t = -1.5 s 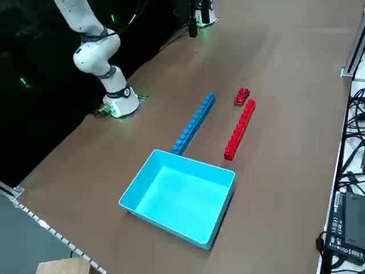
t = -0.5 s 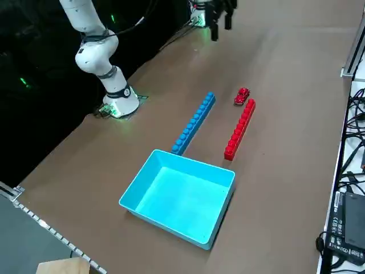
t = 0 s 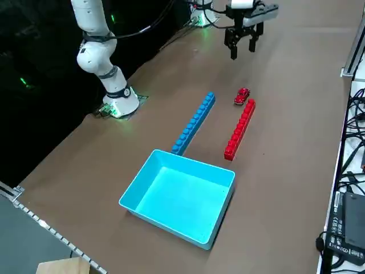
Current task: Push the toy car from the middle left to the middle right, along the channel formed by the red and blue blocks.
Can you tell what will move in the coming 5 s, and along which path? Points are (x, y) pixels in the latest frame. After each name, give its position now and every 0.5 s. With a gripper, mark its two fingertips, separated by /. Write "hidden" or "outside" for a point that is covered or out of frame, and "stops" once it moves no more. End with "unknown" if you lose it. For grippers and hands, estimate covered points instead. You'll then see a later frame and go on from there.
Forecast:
gripper: (233, 58)/(251, 51) (238, 65)/(258, 61) (241, 72)/(256, 71) (243, 78)/(257, 79) (240, 85)/(252, 87) (237, 89)/(250, 90) (237, 91)/(249, 93) (236, 93)/(248, 94) (237, 96)/(246, 97) (238, 94)/(246, 95) (239, 92)/(247, 92)

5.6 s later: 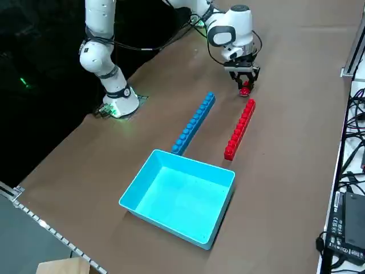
red toy car: (245, 88) (247, 85) (249, 82) (251, 79) (250, 82) (236, 112) (216, 154) (212, 162) stops
gripper: (242, 88)/(250, 89) (243, 85)/(251, 86) (245, 83)/(253, 83) (247, 79)/(255, 79) (245, 79)/(257, 79) (246, 70)/(263, 71) (247, 57)/(266, 57) (247, 47)/(267, 42) (241, 42)/(260, 34) (239, 45)/(254, 34) (226, 45)/(237, 31)

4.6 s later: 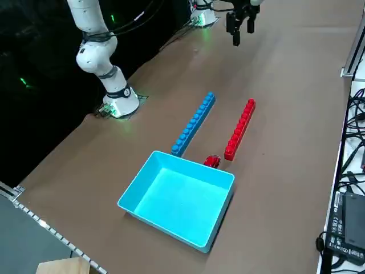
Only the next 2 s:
gripper: (238, 45)/(253, 34) (224, 45)/(235, 30) (218, 39)/(229, 24) (200, 38)/(211, 25) (194, 37)/(205, 24)

